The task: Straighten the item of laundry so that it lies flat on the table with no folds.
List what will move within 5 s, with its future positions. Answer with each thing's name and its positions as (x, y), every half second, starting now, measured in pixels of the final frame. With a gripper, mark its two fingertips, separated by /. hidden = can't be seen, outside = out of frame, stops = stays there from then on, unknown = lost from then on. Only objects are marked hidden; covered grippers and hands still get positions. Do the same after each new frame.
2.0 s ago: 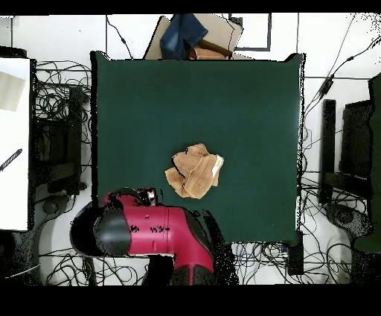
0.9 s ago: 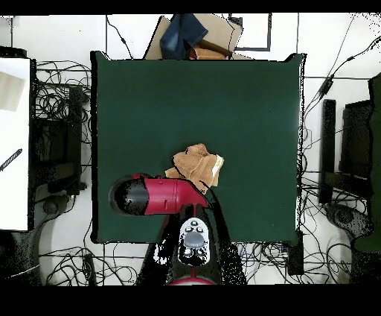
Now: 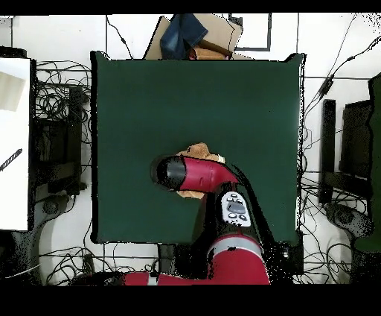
tan towel: (196, 171) (201, 169) (202, 169) (202, 169) (202, 168) (199, 164) (194, 152) (198, 154) (207, 167) (213, 175) (214, 183)
gripper: (173, 165)/(184, 165) (195, 161)/(206, 162) (197, 160)/(207, 159) (201, 156)/(203, 156) (201, 156)/(202, 156) (196, 153)/(197, 152) (185, 141)/(186, 141) (197, 154)/(198, 154) (211, 168)/(212, 168) (216, 178)/(217, 178) (218, 188)/(219, 188)

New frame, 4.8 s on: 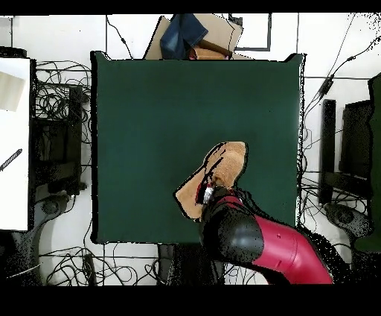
tan towel: (213, 180) (216, 188) (224, 192) (228, 195) (223, 192) (207, 184) (192, 182) (188, 181) stops
gripper: (216, 184)/(218, 184) (219, 191)/(220, 192) (224, 200)/(226, 200) (226, 202)/(227, 202) (216, 193)/(217, 193) (189, 179)/(190, 179) (166, 179)/(170, 179) (155, 179)/(166, 179) (153, 178)/(164, 178) (159, 170)/(171, 170) (173, 154)/(184, 155)

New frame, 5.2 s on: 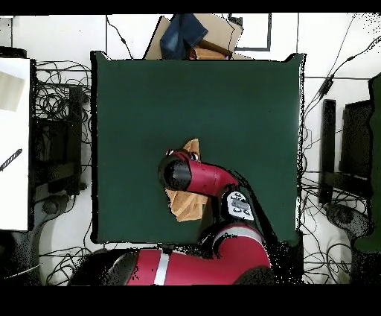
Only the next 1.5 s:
gripper: (180, 150)/(191, 151) (190, 144)/(201, 145) stops

